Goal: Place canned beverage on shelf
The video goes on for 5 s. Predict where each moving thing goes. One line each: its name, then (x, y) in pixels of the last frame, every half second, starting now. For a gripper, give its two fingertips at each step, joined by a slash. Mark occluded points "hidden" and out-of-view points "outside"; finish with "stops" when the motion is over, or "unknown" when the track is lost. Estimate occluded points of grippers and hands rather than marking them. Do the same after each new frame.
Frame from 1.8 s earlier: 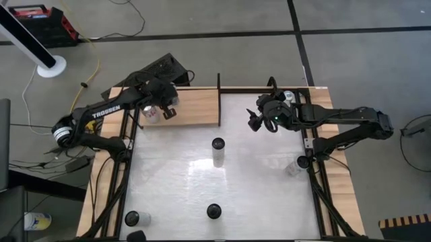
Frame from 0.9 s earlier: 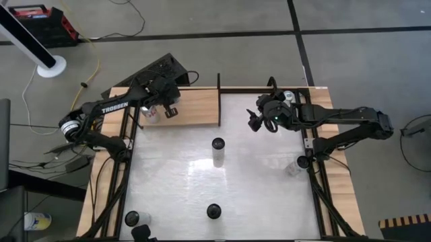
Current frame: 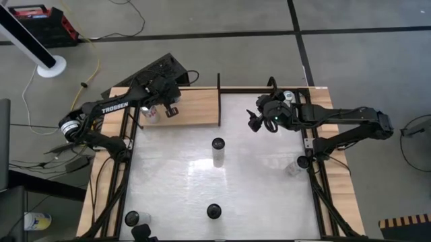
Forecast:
slim silver and blue can: (285, 101) (285, 101) (285, 101) hidden hidden hidden hidden hidden (285, 101) (284, 101) (272, 96)
robot's left gripper: (173, 96)/(173, 96) (176, 102)/(176, 102) (175, 108)/(175, 108) (152, 124)/(152, 124) (156, 132)/(156, 132) (165, 138)/(165, 138) (168, 141)/(168, 141) (168, 140)/(168, 143) (169, 141)/(168, 146) stops
robot's right gripper: (246, 110)/(257, 98) (247, 109)/(258, 97) (249, 108)/(261, 96) (254, 106)/(266, 96) (258, 108)/(271, 99) (271, 110)/(286, 103) (281, 101)/(297, 99) (281, 95)/(297, 95) (282, 96)/(297, 96) (281, 98)/(293, 97) (275, 95)/(286, 93)

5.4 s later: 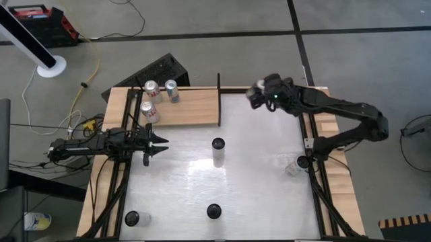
slim silver and blue can: (257, 89) (209, 95) (180, 105) (182, 108) hidden hidden hidden hidden (191, 111) stops
robot's right gripper: (254, 88)/(265, 83) (207, 95)/(216, 85) (178, 106)/(184, 95) (179, 109)/(185, 99) (184, 109)/(190, 100) (186, 111)/(191, 102) (186, 111)/(192, 102) (185, 112)/(193, 100) (190, 112)/(198, 99) (199, 104)/(205, 97) (200, 106)/(201, 105)

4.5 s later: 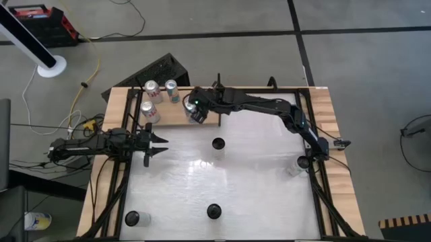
slim silver and blue can: (191, 111) (189, 111) (187, 110) (185, 110) (182, 110) (180, 109) (177, 109) (175, 108) (174, 108) stops
robot's right gripper: (199, 104)/(205, 97) (200, 106)/(201, 105) (196, 109)/(196, 109) (194, 110)/(194, 109) (190, 111)/(190, 111) (184, 109)/(185, 108) (182, 106)/(183, 106) (179, 103)/(179, 103) (180, 104)/(180, 104) (177, 107)/(178, 107) (183, 108)/(183, 107)

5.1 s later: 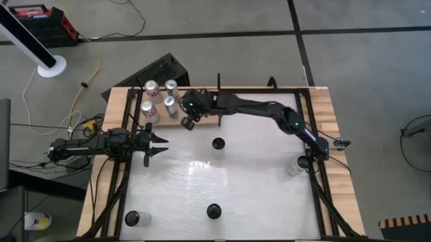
robot's right gripper: (187, 110)/(187, 110) (222, 145)/(222, 144) (233, 178)/(233, 177) (223, 162)/(222, 160) (218, 155)/(219, 141) (214, 152)/(215, 137) (213, 148)/(216, 133) (213, 148)/(215, 134) (214, 150)/(217, 136) stops

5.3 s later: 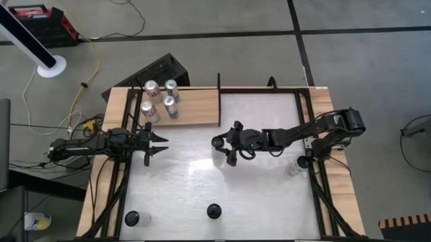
clear bottle with black cap: (218, 151) (205, 126) (194, 104) (190, 94) (190, 92) stops
robot's right gripper: (215, 148)/(218, 137) (204, 127)/(208, 115) (190, 99)/(195, 90) (183, 90)/(189, 82) (186, 86)/(192, 78) (187, 86)/(193, 78) (187, 87)/(193, 78) (186, 89)/(194, 79) (183, 83)/(191, 71) (198, 117)/(202, 100) (244, 167)/(240, 147)

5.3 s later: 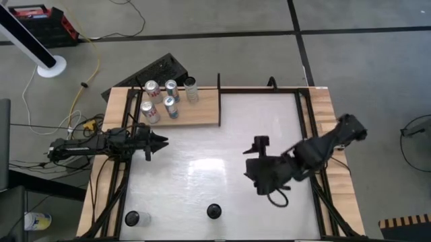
robot's left gripper: (168, 140)/(169, 144) (169, 138)/(169, 142) (164, 162)/(161, 168) (155, 191)/(150, 197) (144, 209)/(138, 215) (154, 213)/(148, 222) (153, 215)/(143, 230) (143, 215)/(134, 232) (141, 214)/(133, 231) (140, 214)/(132, 230) (139, 211)/(132, 227)
robot's right gripper: (244, 172)/(243, 152) (233, 180)/(236, 162) (232, 179)/(235, 161) (233, 182)/(236, 163) (232, 181)/(235, 163) (228, 184)/(231, 166) stops

